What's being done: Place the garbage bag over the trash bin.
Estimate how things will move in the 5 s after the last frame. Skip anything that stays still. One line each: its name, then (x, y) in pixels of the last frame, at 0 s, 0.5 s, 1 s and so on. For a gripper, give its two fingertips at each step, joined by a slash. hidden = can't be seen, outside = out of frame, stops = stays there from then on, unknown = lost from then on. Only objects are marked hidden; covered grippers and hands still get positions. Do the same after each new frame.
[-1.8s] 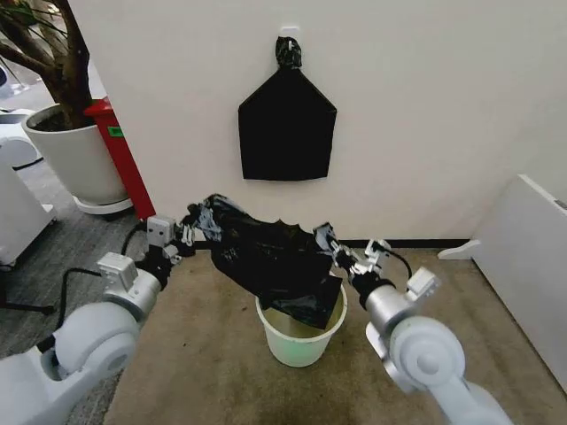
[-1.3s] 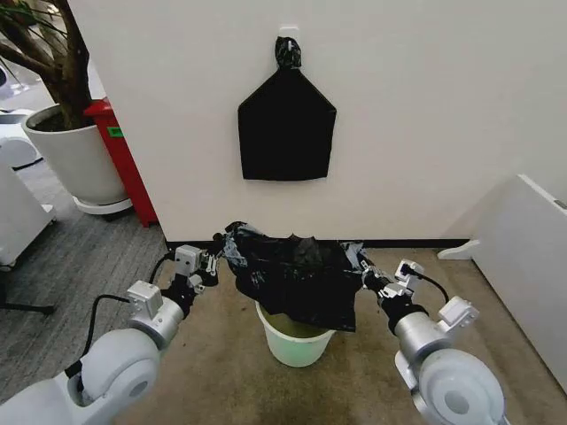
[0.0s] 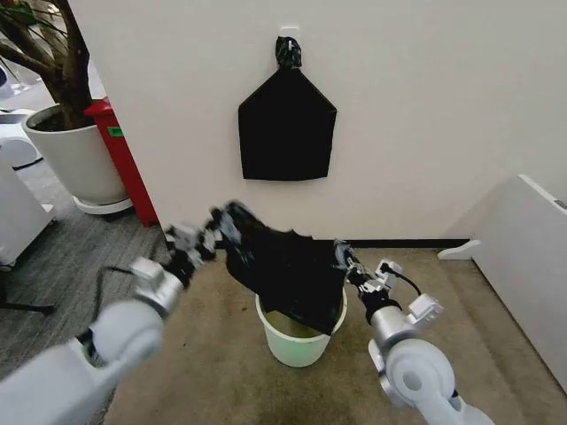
black garbage bag: (285, 267) (299, 284) (303, 309) (303, 310) (304, 306) (305, 305) (305, 311) (304, 315) (302, 315) stops
robot's left gripper: (223, 223)/(223, 223) (236, 282)/(236, 282) (227, 312)/(227, 312) (234, 326)/(234, 326) (238, 304)/(238, 304) (246, 304)/(247, 304) (249, 316)/(249, 316) (261, 326)/(261, 326) (240, 327)/(248, 328) (212, 324)/(236, 326) (206, 326)/(236, 330)
robot's right gripper: (350, 252)/(349, 252) (371, 279)/(371, 279) (382, 336)/(382, 335) (369, 343)/(369, 343) (365, 316)/(365, 316) (360, 313)/(360, 313) (362, 315)/(362, 315) (356, 323)/(356, 323) (366, 326)/(356, 323) (377, 326)/(351, 320) (388, 330)/(359, 327)

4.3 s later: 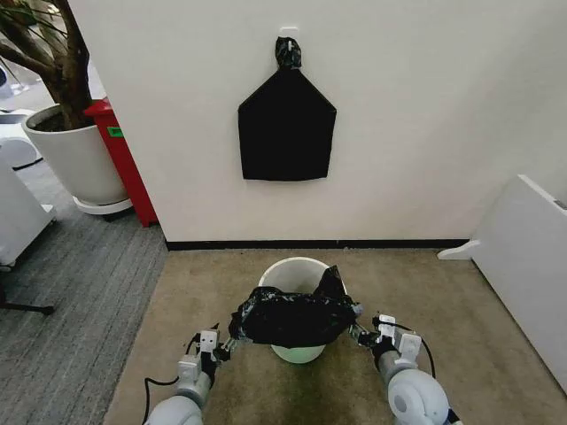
robot's left gripper: (219, 326)/(236, 328) (207, 323)/(236, 327) (210, 327)/(239, 337) (203, 334)/(230, 347) (206, 348)/(234, 362) (208, 329)/(237, 340) (210, 328)/(238, 340) (210, 327)/(238, 338) (213, 328)/(241, 339) (209, 319)/(237, 329) (200, 324)/(225, 340)
robot's right gripper: (372, 324)/(352, 319) (383, 328)/(354, 325) (391, 335)/(362, 332) (390, 336)/(361, 332) (392, 335)/(362, 331) (398, 329)/(367, 327) (386, 306)/(356, 306) (383, 315)/(353, 316) (385, 313)/(356, 313) (393, 307)/(365, 305) (397, 305)/(369, 302)

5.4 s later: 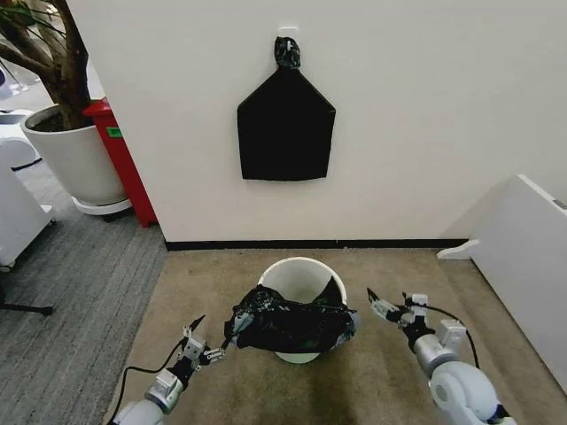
robot's left gripper: (203, 317)/(229, 333) (206, 310)/(232, 325) (211, 311)/(237, 327) (212, 315)/(238, 331) (209, 318)/(234, 336) (203, 324)/(227, 344) (199, 324)/(221, 346) (196, 323)/(219, 345) (195, 310)/(219, 329) (190, 291)/(219, 301) (189, 266)/(223, 271)
robot's right gripper: (398, 290)/(369, 287) (366, 302)/(335, 310) (373, 305)/(343, 312) (384, 299)/(354, 302) (387, 297)/(357, 298) (386, 296)/(356, 297) (388, 294)/(359, 293) (389, 293)/(359, 292) (384, 292)/(353, 292) (376, 291)/(344, 289) (371, 236)/(340, 243)

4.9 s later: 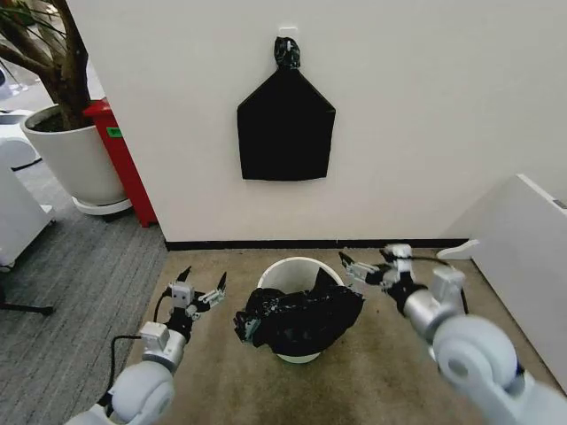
black garbage bag: (299, 319) (299, 319) (299, 319) (298, 316) (292, 305) (286, 293) (282, 283) (285, 280) (282, 292) (280, 300) (282, 300)
white plastic trash bin: (300, 308) (300, 308) (300, 308) (300, 306) (298, 294) (296, 283) (297, 276) (306, 286) (303, 296) (300, 305) (302, 306)
robot's left gripper: (190, 267)/(223, 272) (174, 273)/(212, 279) (162, 270)/(201, 274) (167, 265)/(206, 268) (170, 268)/(208, 271) (173, 267)/(212, 270) (178, 266)/(216, 269) (182, 267)/(219, 271) (180, 270)/(218, 273) (179, 272)/(217, 275) (182, 265)/(220, 268)
robot's right gripper: (375, 245)/(342, 250) (334, 225)/(309, 234) (328, 247)/(306, 259) (320, 259)/(301, 271) (308, 266)/(300, 272) (307, 265)/(306, 265) (328, 255)/(328, 255) (344, 279)/(344, 279) (341, 290)/(341, 290) (336, 301)/(336, 301) (353, 295)/(336, 287)

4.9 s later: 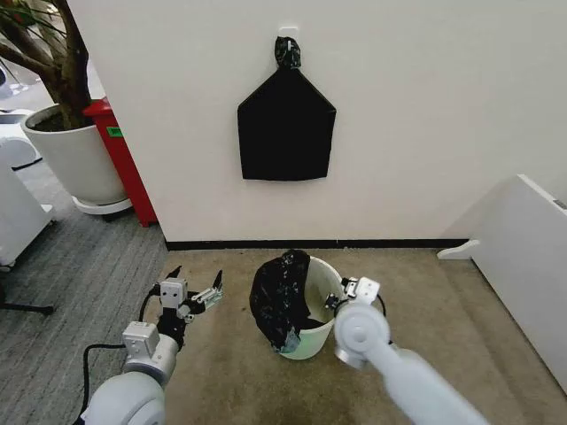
black garbage bag: (282, 300) (282, 300) (282, 300) (282, 300) (282, 300) (282, 300) (283, 301) (285, 305) (289, 313) (295, 281) (305, 274)
white plastic trash bin: (302, 306) (302, 306) (302, 306) (302, 306) (302, 306) (302, 306) (301, 306) (305, 308) (310, 310) (315, 276) (323, 276)
robot's left gripper: (179, 267)/(218, 271) (194, 257)/(229, 260) (226, 246)/(259, 251) (220, 263)/(253, 266) (243, 276)/(274, 280) (254, 283)/(284, 286) (259, 289)/(283, 292) (266, 293)/(275, 294) (268, 295)/(268, 295) (274, 265)/(274, 265) (282, 260)/(282, 260)
robot's right gripper: (345, 300)/(333, 294) (378, 285)/(347, 273) (380, 296)/(347, 281) (386, 307)/(354, 290) (385, 316)/(352, 298) (386, 318)/(353, 300) (385, 320)/(353, 302) (389, 322)/(356, 304) (388, 293)/(355, 277) (348, 262)/(315, 253) (327, 252)/(294, 250)

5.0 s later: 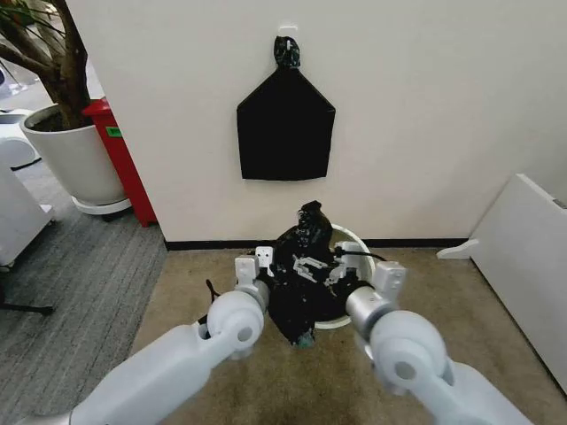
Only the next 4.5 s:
black garbage bag: (305, 274) (311, 272) (311, 271) (311, 269) (310, 266) (307, 261) (303, 252) (295, 250) (299, 241) (310, 237)
white plastic trash bin: (323, 276) (330, 275) (327, 277) (318, 278) (309, 273) (304, 262) (301, 253) (294, 250) (297, 243) (307, 239)
robot's left gripper: (282, 260)/(282, 260) (288, 257)/(288, 257) (285, 259)/(285, 259) (275, 265)/(275, 265) (262, 258)/(262, 258) (258, 249)/(258, 249) (258, 250)/(259, 250) (254, 254)/(254, 254) (260, 255)/(260, 255) (270, 251)/(270, 251)
robot's right gripper: (327, 252)/(294, 250) (335, 249)/(316, 247) (335, 244)/(335, 244) (356, 238)/(356, 238) (372, 253)/(372, 253) (370, 262)/(370, 262) (366, 254)/(360, 254) (395, 247)/(373, 240) (354, 291)/(326, 277) (335, 289)/(314, 274)

